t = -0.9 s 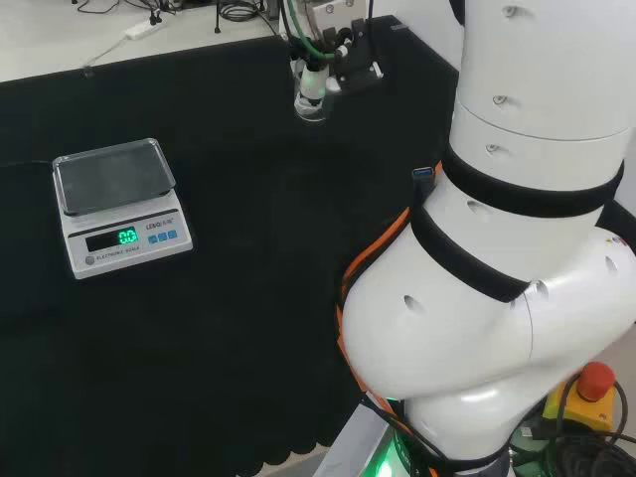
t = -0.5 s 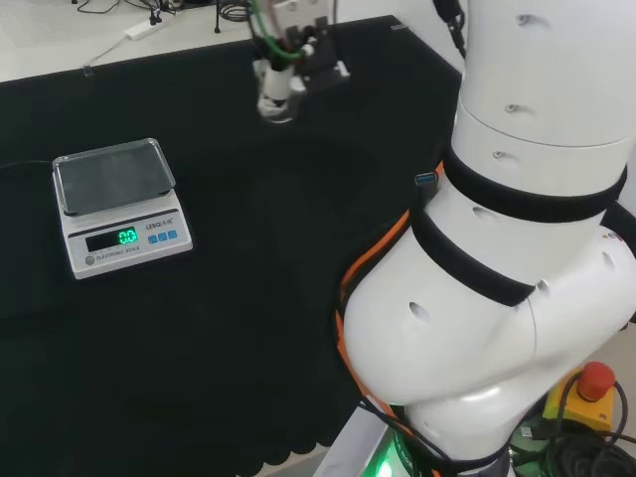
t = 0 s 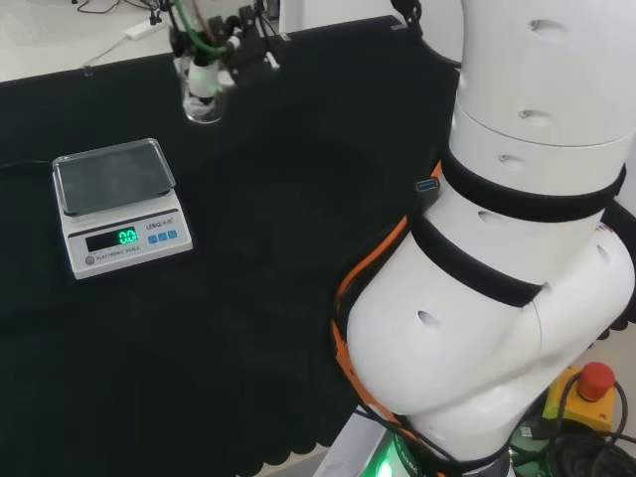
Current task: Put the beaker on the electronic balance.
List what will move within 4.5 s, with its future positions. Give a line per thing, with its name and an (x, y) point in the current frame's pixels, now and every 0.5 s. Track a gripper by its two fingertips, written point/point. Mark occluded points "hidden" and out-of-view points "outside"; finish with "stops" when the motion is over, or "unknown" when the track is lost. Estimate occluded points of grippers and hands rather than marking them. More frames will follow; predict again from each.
clear glass beaker: (202, 94) (137, 109) (103, 122) (78, 133) (90, 139) (102, 145) (111, 150) (109, 155) (103, 154) (101, 166)
robot gripper: (201, 105)/(208, 84) (132, 121)/(143, 100) (98, 135)/(109, 113) (73, 147)/(84, 124) (87, 152)/(95, 130) (100, 158)/(106, 135) (111, 163)/(115, 140) (109, 168)/(113, 145) (103, 167)/(108, 144) (99, 179)/(105, 156)

